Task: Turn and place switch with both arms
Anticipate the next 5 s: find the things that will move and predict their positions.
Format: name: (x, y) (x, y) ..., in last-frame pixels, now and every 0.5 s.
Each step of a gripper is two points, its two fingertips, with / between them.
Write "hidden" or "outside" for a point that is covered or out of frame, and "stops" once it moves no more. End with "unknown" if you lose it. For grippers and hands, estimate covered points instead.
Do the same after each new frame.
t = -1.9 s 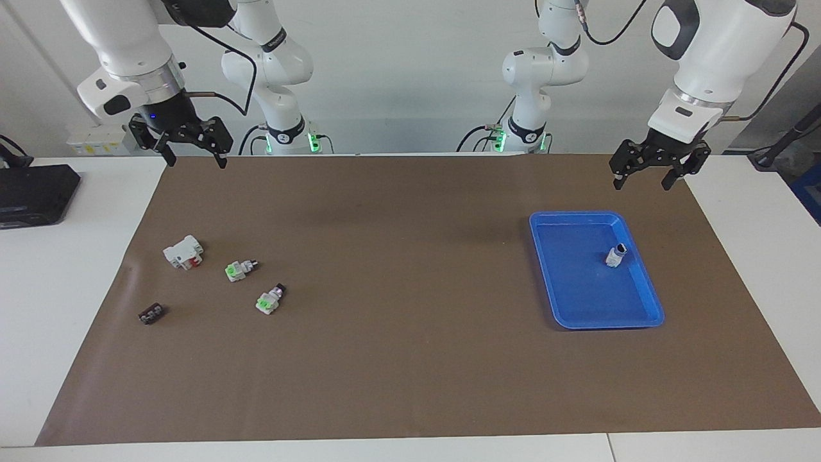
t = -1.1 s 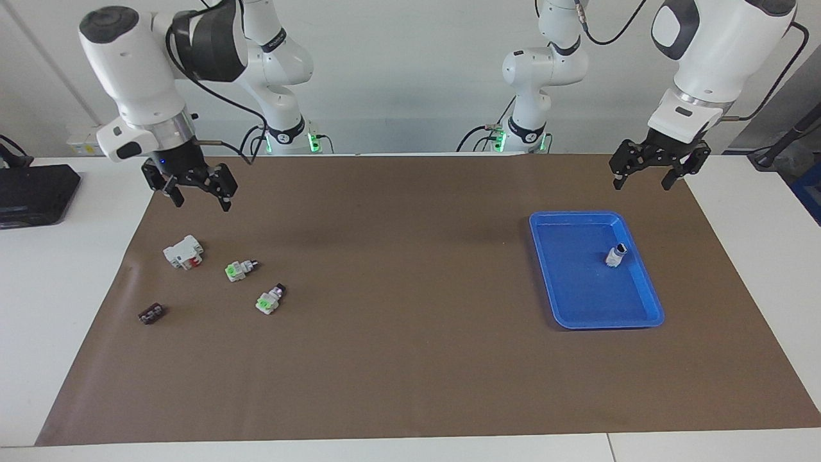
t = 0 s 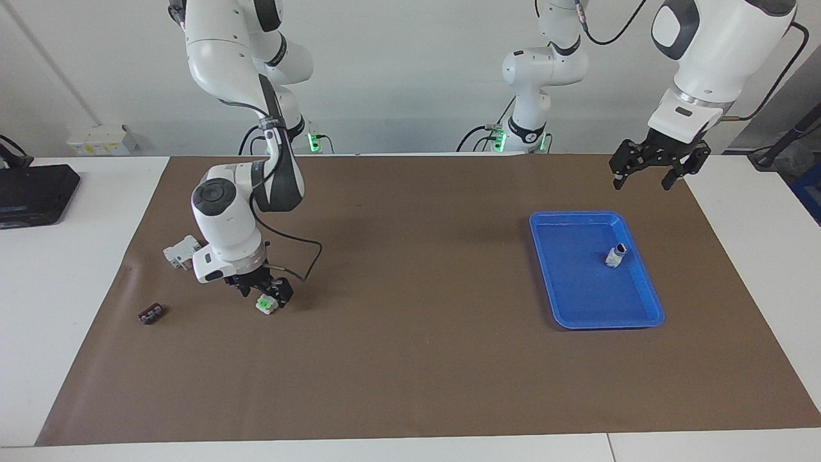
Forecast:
green and white rotary switch: (269, 299) (269, 299) (268, 300) (271, 300) (302, 282) (362, 228) (429, 177) (465, 191) (475, 195) stops
robot's left gripper: (619, 186)/(664, 186) (619, 186)/(664, 186) (619, 186)/(664, 186) (619, 186)/(664, 186) (619, 186)/(664, 186) (619, 186)/(664, 186) (590, 182)/(630, 188) (545, 170)/(575, 181) (508, 186)/(529, 193) (501, 199)/(513, 201) (495, 199)/(504, 200)
robot's right gripper: (250, 295)/(283, 305) (254, 296)/(285, 307) (261, 300)/(277, 307) (271, 301)/(281, 309) (308, 290)/(312, 303) (365, 222)/(368, 236) (426, 176)/(427, 191) (467, 194)/(466, 208) (475, 191)/(477, 204) stops

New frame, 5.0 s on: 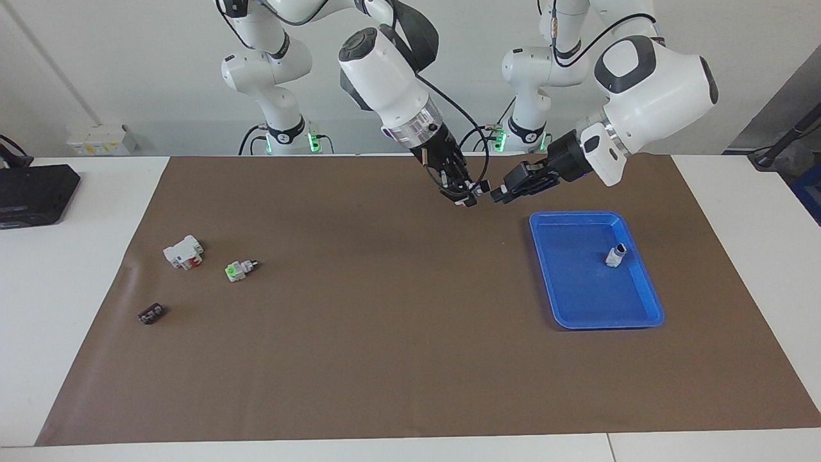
robot's left gripper: (495, 198)/(504, 200) (489, 193)/(497, 195) (483, 192)/(487, 192) (484, 192)/(486, 193) (483, 192)/(486, 192) (484, 192)/(486, 191) (486, 191)/(486, 189) stops

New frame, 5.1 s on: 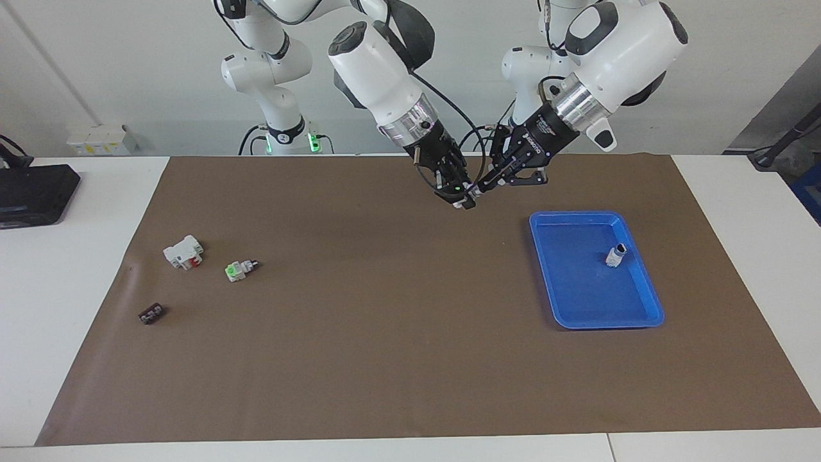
green and white rotary switch: (470, 195) (477, 204) (485, 213) (523, 224) (560, 228) (587, 232) (589, 238) (590, 252) (581, 262) (570, 267) (567, 268)
robot's left gripper: (488, 188)/(485, 184) (489, 189)/(486, 185) (504, 201)/(500, 197) (536, 213)/(533, 210) (578, 219)/(576, 216) (604, 223)/(603, 220) (601, 235)/(601, 232) (599, 245)/(600, 243) (605, 253)/(608, 245) (609, 260)/(620, 248) (591, 250)/(611, 243)
robot's right gripper: (472, 193)/(471, 207) (473, 192)/(472, 207) (465, 174)/(469, 203) (424, 172)/(443, 190) (335, 211)/(367, 220) (234, 217)/(276, 221) (204, 192)/(250, 198) (182, 175)/(226, 184) (190, 166)/(234, 173) stops

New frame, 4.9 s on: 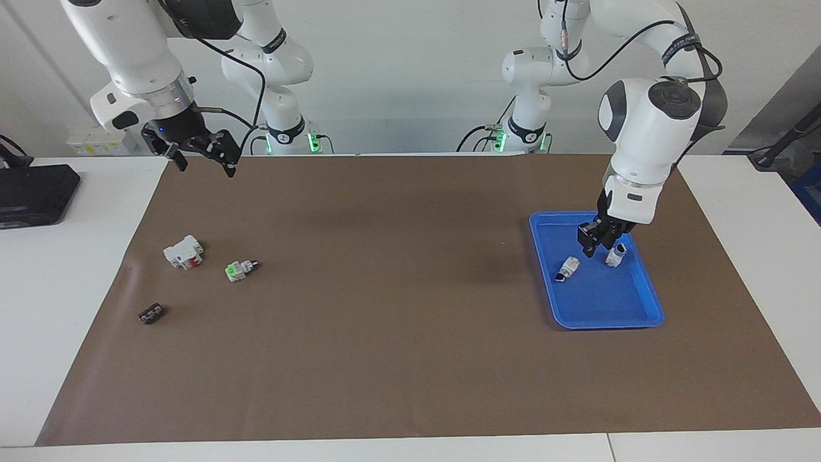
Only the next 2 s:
robot's left gripper: (589, 255)/(606, 247) (615, 237)/(637, 233) (623, 208)/(649, 206) (615, 185)/(660, 184) (620, 186)/(665, 184)

